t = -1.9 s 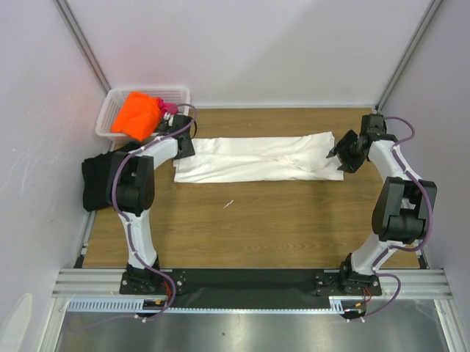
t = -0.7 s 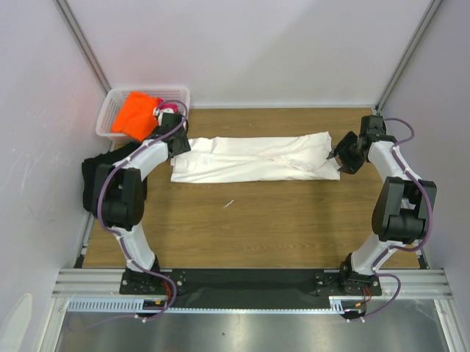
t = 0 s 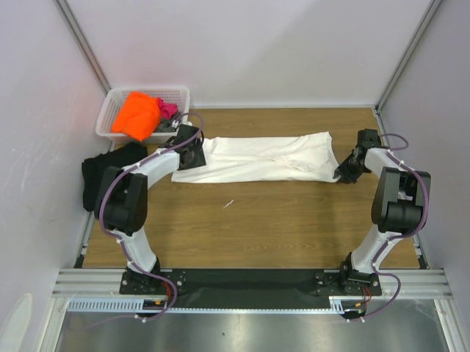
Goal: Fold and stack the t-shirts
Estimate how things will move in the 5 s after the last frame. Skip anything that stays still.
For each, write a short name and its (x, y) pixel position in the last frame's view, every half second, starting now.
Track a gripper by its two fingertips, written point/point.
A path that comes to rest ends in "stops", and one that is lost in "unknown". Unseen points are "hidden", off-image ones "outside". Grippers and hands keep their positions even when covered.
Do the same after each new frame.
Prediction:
white t-shirt: (257, 158) (269, 164) (276, 167) stops
robot's left gripper: (188, 166)/(201, 163) (187, 164)/(201, 161) (196, 155)/(206, 153) (197, 159)/(204, 157) (197, 156)/(197, 156) (193, 153)/(196, 153) (185, 142)/(202, 140) (203, 155)/(225, 154) (202, 159)/(224, 159) stops
robot's right gripper: (336, 178)/(339, 180) (351, 193)/(351, 193) (359, 190)/(359, 190) (358, 189)/(358, 189) (358, 189)/(358, 189) (358, 189)/(358, 189) (354, 157)/(366, 169) (329, 169)/(340, 183) (327, 172)/(333, 179) (326, 179)/(326, 180) (327, 175)/(327, 175)

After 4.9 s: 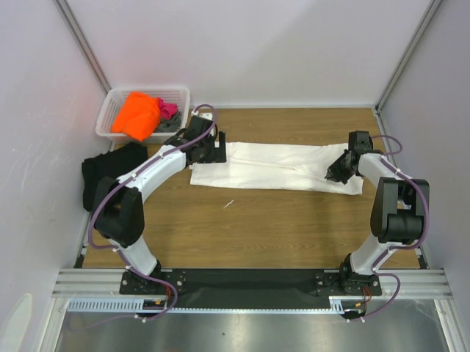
white t-shirt: (276, 167) (276, 167) (277, 168) (278, 169) (278, 169) (279, 168) (280, 164) (274, 169) (260, 182) (255, 186) (255, 186)
robot's left gripper: (201, 159)/(223, 158) (202, 155)/(224, 154) (207, 149)/(229, 148) (206, 153)/(228, 153) (213, 152)/(233, 159) (216, 174)/(235, 181) (221, 185)/(242, 190) (244, 216)/(266, 223) (252, 234)/(273, 243) (221, 213)/(245, 217) (226, 223)/(249, 228)
robot's right gripper: (327, 177)/(327, 177) (327, 163)/(337, 172) (318, 156)/(331, 169) (319, 173)/(332, 186) (325, 148)/(338, 162) (319, 166)/(333, 179) (318, 153)/(332, 165) (304, 131)/(317, 140) (264, 129)/(279, 134) (268, 116)/(285, 121) (265, 143)/(281, 148)

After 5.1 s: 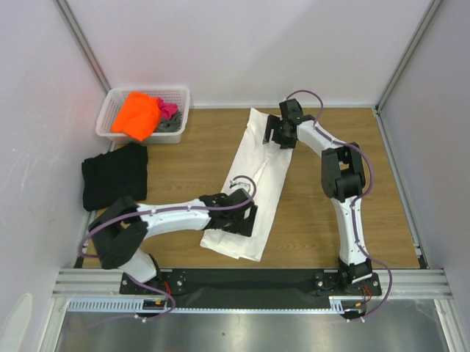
white t-shirt: (255, 186) (258, 183) (257, 183) (256, 183) (256, 183) (256, 183) (256, 183) (256, 183) (255, 177) (255, 159) (255, 154)
robot's left gripper: (226, 225)/(249, 231) (245, 231)/(267, 239) (248, 225)/(271, 234) (206, 189)/(228, 185) (210, 238)/(229, 233) (216, 252)/(234, 247) (224, 253)/(238, 248) (228, 251)/(228, 251) (229, 233)/(229, 233) (229, 185)/(229, 185) (233, 159)/(233, 159)
robot's right gripper: (264, 143)/(281, 147) (256, 135)/(272, 138) (246, 132)/(263, 135) (289, 115)/(308, 124) (285, 220)/(301, 228) (282, 245)/(294, 250) (284, 245)/(290, 247) (286, 246)/(287, 246) (281, 233)/(281, 233) (279, 181)/(279, 181) (276, 155)/(276, 155)

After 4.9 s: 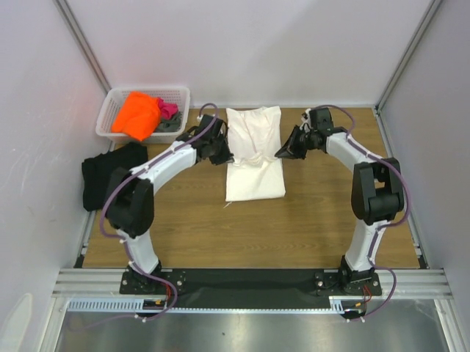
robot's left gripper: (232, 160)/(232, 160) (231, 158)/(231, 158) (227, 155)/(240, 151) (227, 146)/(243, 142) (238, 159)/(250, 155) (233, 159)/(244, 153) (225, 150)/(241, 145) (231, 135)/(249, 132) (242, 153)/(256, 146) (238, 155)/(251, 146) (237, 154)/(250, 146)
robot's right gripper: (276, 156)/(276, 156) (275, 156)/(275, 156) (273, 147)/(281, 153) (268, 148)/(276, 153) (267, 159)/(272, 162) (273, 157)/(278, 161) (270, 140)/(280, 145) (271, 148)/(282, 152) (269, 182)/(280, 185) (269, 184)/(280, 187) (274, 187)/(283, 189)

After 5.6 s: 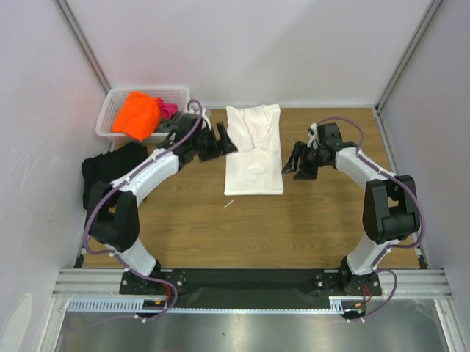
white t-shirt: (254, 150) (254, 150) (254, 150) (254, 150) (252, 166) (248, 191) (245, 182) (245, 175) (246, 168) (246, 159) (245, 151)
robot's left gripper: (220, 156)/(237, 150) (218, 197)/(232, 191) (224, 196)/(232, 193) (229, 194)/(229, 194) (224, 211)/(224, 211) (217, 230)/(217, 230) (211, 192)/(211, 192) (218, 156)/(218, 156) (221, 152)/(221, 152) (220, 141)/(220, 141) (221, 131)/(221, 131)
robot's right gripper: (282, 172)/(293, 177) (279, 190)/(289, 195) (278, 191)/(285, 194) (279, 194)/(279, 194) (283, 214)/(283, 214) (285, 232)/(285, 232) (279, 195)/(279, 195) (278, 160)/(278, 160) (275, 154)/(275, 154) (272, 136)/(272, 136) (271, 128)/(271, 128)

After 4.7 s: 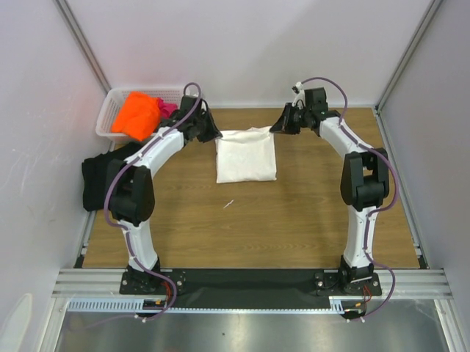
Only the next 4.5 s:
white t-shirt: (246, 155) (244, 148) stops
robot's left gripper: (221, 136)/(221, 136) (220, 128)/(220, 128) (205, 125)/(223, 116) (216, 111)/(230, 102) (230, 131)/(238, 118) (226, 125)/(236, 113) (227, 134)/(240, 126) (223, 159)/(237, 151) (210, 138)/(228, 131) (211, 151)/(228, 143)
robot's right gripper: (272, 131)/(272, 131) (269, 122)/(269, 122) (261, 114)/(273, 119) (262, 113)/(273, 120) (258, 150)/(268, 156) (264, 139)/(274, 145) (263, 117)/(271, 125) (259, 116)/(267, 123) (273, 110)/(288, 117) (278, 125)/(293, 132)

